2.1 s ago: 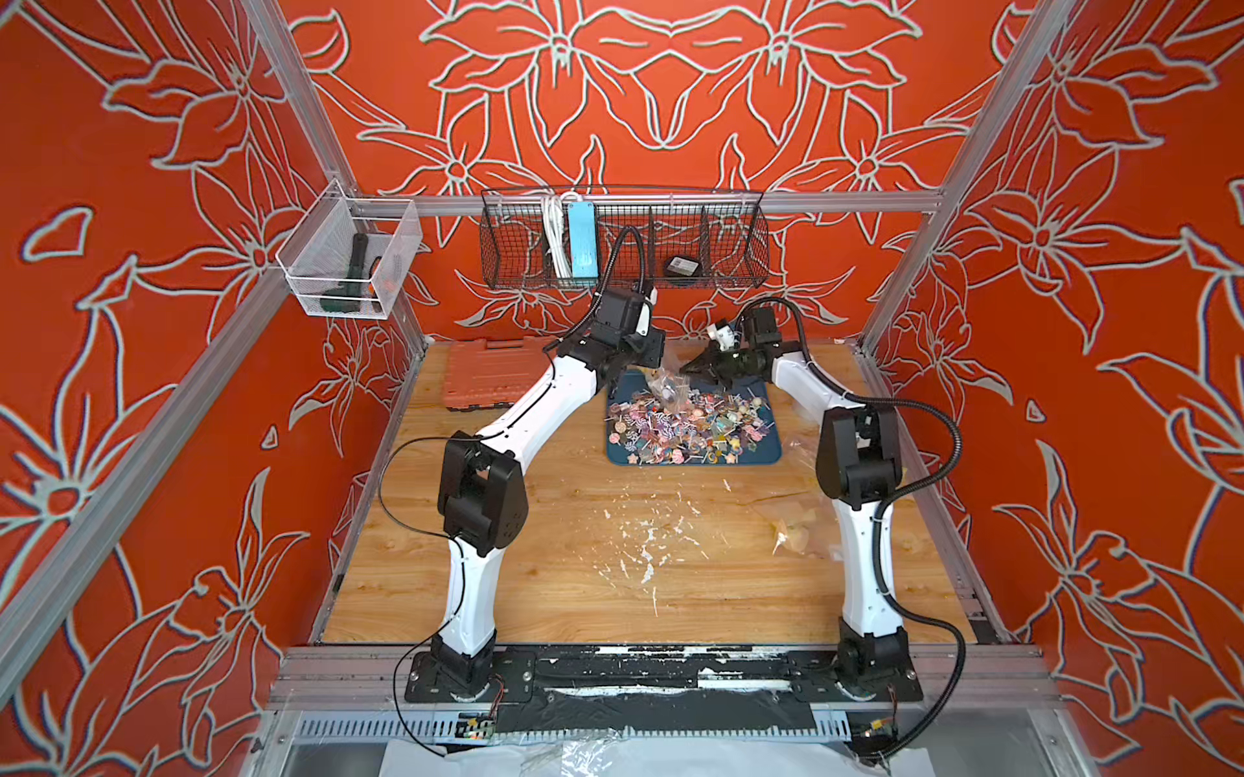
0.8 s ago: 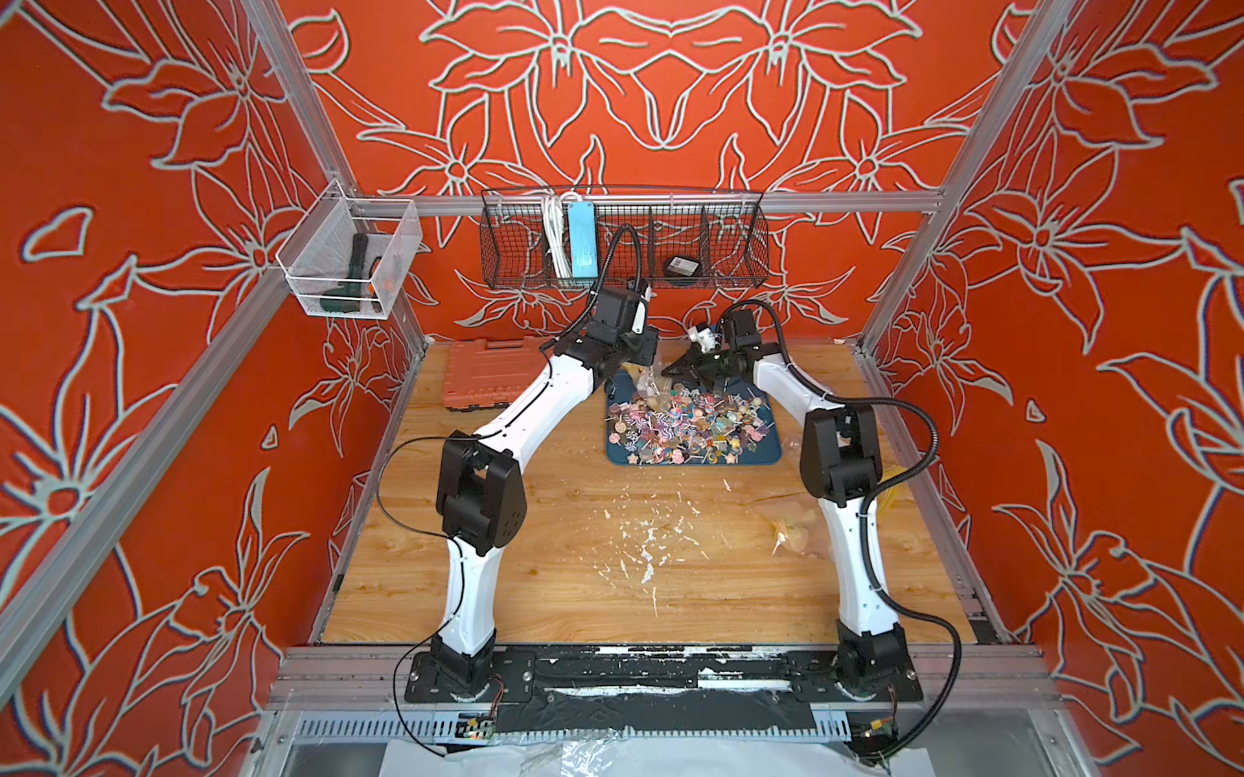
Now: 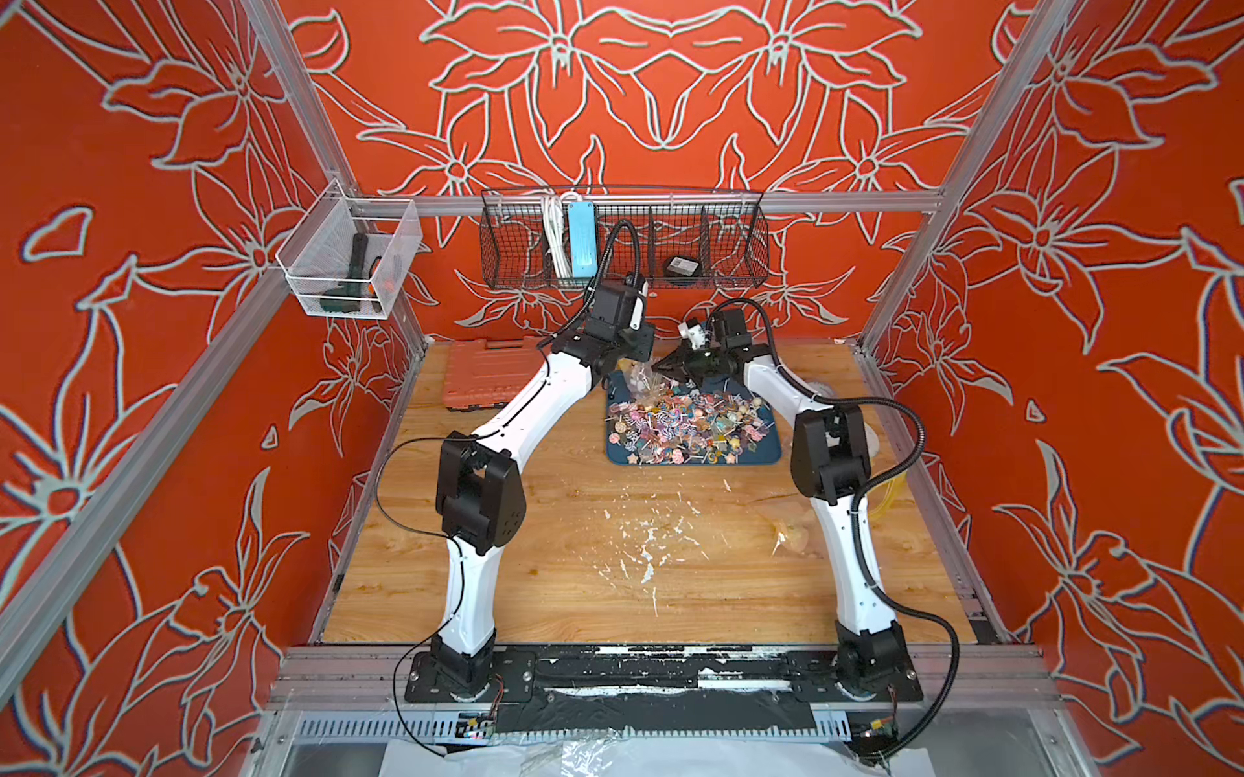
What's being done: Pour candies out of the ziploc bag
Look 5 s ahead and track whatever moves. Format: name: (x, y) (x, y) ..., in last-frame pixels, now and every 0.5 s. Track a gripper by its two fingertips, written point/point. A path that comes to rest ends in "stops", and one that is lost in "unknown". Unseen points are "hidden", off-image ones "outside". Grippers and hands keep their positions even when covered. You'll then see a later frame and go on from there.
clear ziploc bag with yellow print: (640, 379) (634, 379) (631, 380) (641, 383) (657, 388) (673, 393) (685, 394) (694, 394) (702, 394) stops
robot's left gripper: (641, 329)/(641, 329) (639, 329)/(639, 329) (638, 330)/(638, 330) (646, 331)/(646, 331) (651, 337)/(651, 337) (671, 349)/(671, 349) (683, 362)/(683, 362) (684, 368)/(684, 368) (691, 371)/(691, 371) (694, 357)/(694, 357) (695, 368)/(695, 368)
robot's right gripper: (653, 368)/(653, 368) (642, 370)/(642, 370) (643, 371)/(643, 371) (658, 364)/(658, 364) (670, 372)/(670, 372) (688, 375)/(688, 375) (700, 374)/(700, 374) (708, 377)/(708, 377) (715, 381)/(716, 381) (733, 389)/(741, 400) (735, 397)/(744, 406)

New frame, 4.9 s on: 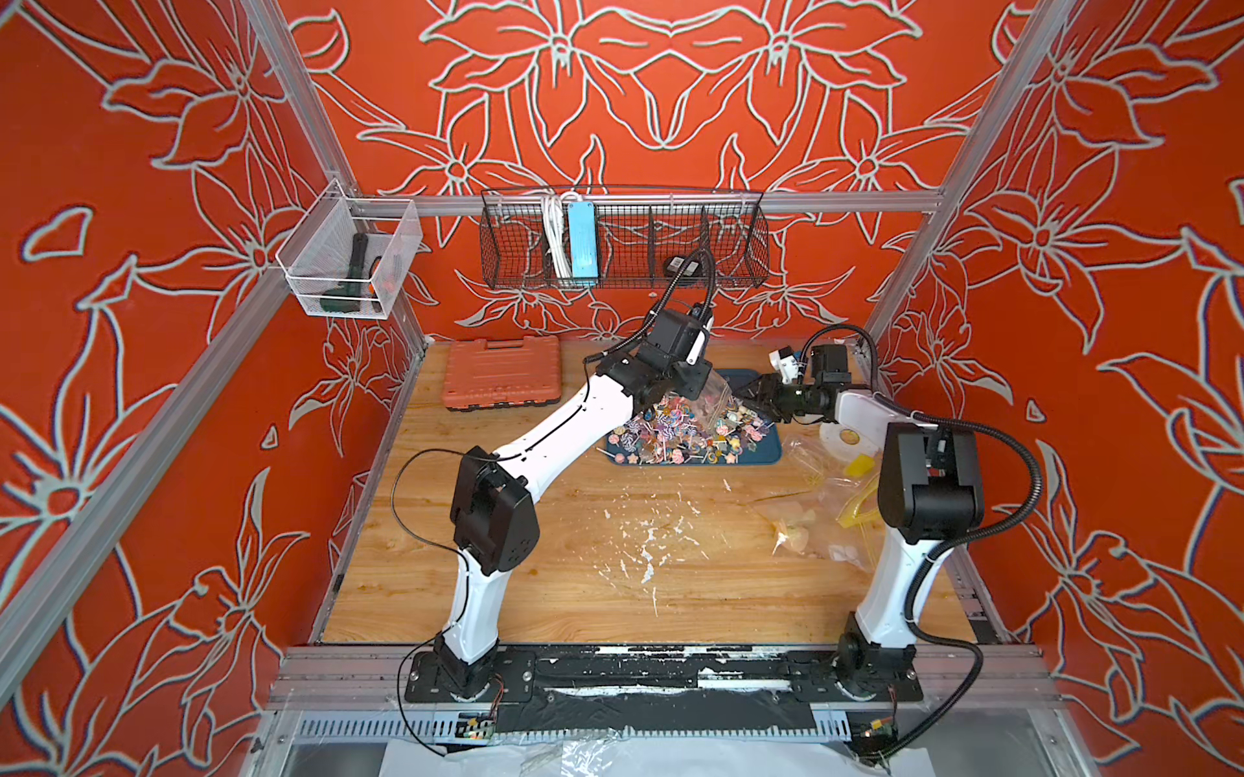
robot's left gripper: (695, 366)/(695, 366) (700, 352)/(700, 352) (700, 368)/(700, 368) (703, 377)/(703, 377) (703, 378)/(703, 378) (703, 376)/(703, 376) (700, 374)/(703, 374) (691, 369)/(706, 369) (669, 360)/(695, 361) (633, 334)/(664, 336) (639, 366)/(670, 389)
robot's right gripper: (734, 393)/(743, 402) (739, 398)/(753, 397) (702, 428)/(715, 407) (696, 411)/(709, 397) (697, 402)/(709, 389) (696, 391)/(698, 389) (696, 387)/(696, 387) (708, 379)/(709, 379) (708, 377)/(708, 377) (718, 376)/(718, 375) (722, 373)/(722, 373)

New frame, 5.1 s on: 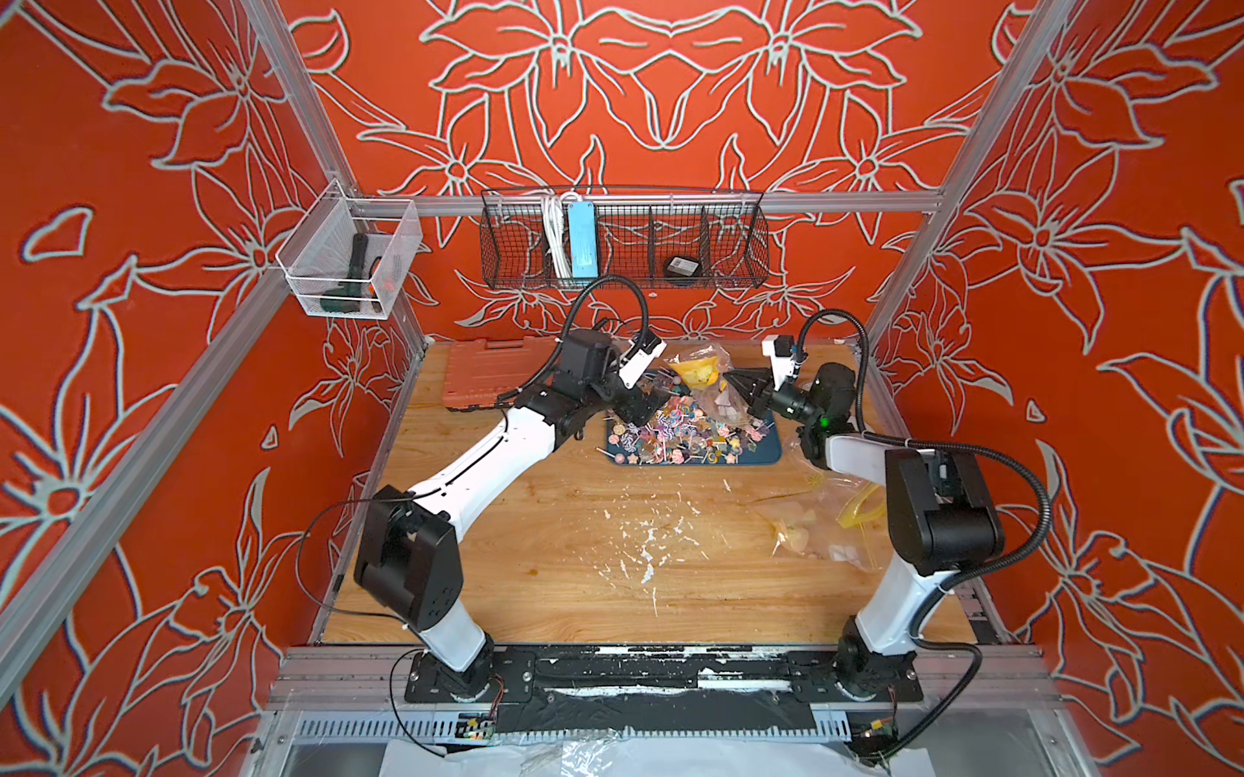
clear ziploc bag with yellow print: (706, 377) (701, 377) (698, 377) (698, 376) (698, 375) (699, 374) (700, 373) (701, 370) (676, 339) (600, 369) (542, 427)
robot's left gripper: (641, 368)/(669, 396) (665, 345)/(679, 387) (680, 346)/(687, 382) (686, 346)/(693, 378) (687, 360)/(688, 367) (689, 362)/(689, 362) (690, 359)/(690, 359) (691, 359)/(691, 359) (661, 322)/(661, 322) (583, 411)/(583, 411) (526, 441)/(526, 441)
robot's right gripper: (723, 372)/(723, 372) (719, 374)/(719, 374) (717, 373)/(717, 373) (717, 369)/(717, 369) (715, 372)/(715, 372) (714, 376)/(716, 371) (716, 379)/(722, 368) (718, 377)/(726, 365) (743, 367)/(756, 354) (750, 391)/(765, 388) (719, 426)/(735, 422)

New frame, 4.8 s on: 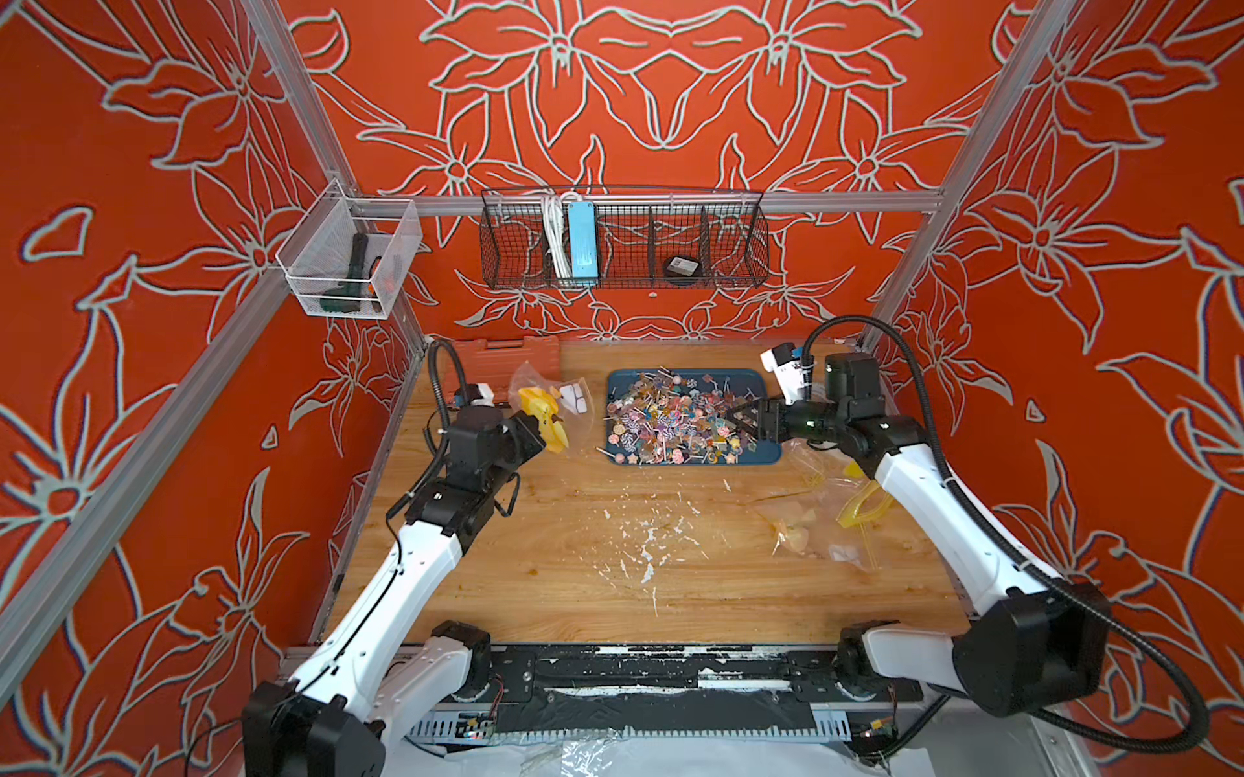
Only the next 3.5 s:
clear ziploc bag with yellow print: (546, 404) (537, 445) (534, 450) stops
robot's left gripper: (536, 420)/(536, 420) (527, 462)/(527, 462) (513, 478)/(520, 448) (490, 470)/(516, 434) (504, 472)/(541, 444) (482, 455)/(529, 445) (490, 470)/(536, 470) (493, 460)/(538, 462)
robot's right gripper: (727, 414)/(742, 411) (717, 430)/(732, 425) (712, 435)/(728, 430) (711, 437)/(729, 430) (709, 439)/(730, 432) (754, 464)/(795, 456) (789, 465)/(833, 465) (784, 449)/(829, 448)

